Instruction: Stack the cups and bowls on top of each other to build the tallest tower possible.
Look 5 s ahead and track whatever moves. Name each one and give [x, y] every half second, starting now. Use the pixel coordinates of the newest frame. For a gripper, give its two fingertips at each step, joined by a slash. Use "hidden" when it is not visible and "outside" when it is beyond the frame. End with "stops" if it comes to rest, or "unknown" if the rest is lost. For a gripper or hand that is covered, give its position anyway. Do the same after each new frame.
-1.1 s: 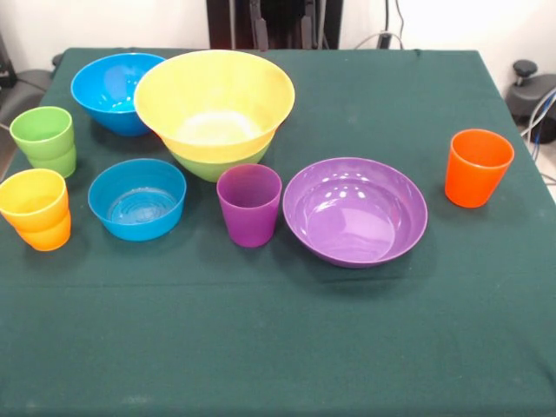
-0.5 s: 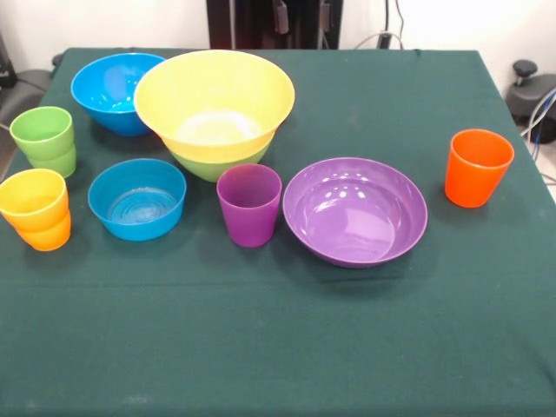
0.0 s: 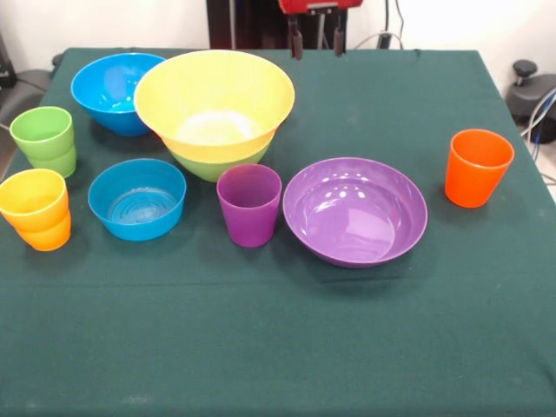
red robot gripper: [297, 59]/[339, 56] [306, 77]/[346, 74] [314, 84]/[353, 85] [318, 85]/[355, 95] [308, 90]/[342, 106] [292, 100]/[324, 118] [286, 119]/[318, 140] [289, 131]/[319, 153] [294, 137]/[325, 160] [303, 147]/[334, 168] [307, 150]/[340, 171]

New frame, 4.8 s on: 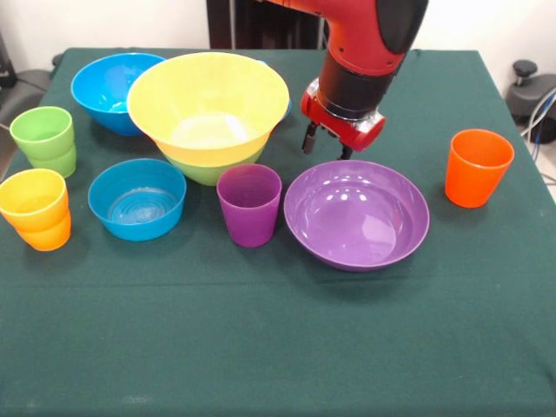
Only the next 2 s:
red robot gripper: [307, 152]/[340, 172] [309, 147]/[340, 170] [307, 134]/[340, 157] [304, 128]/[337, 152] [299, 132]/[332, 157]

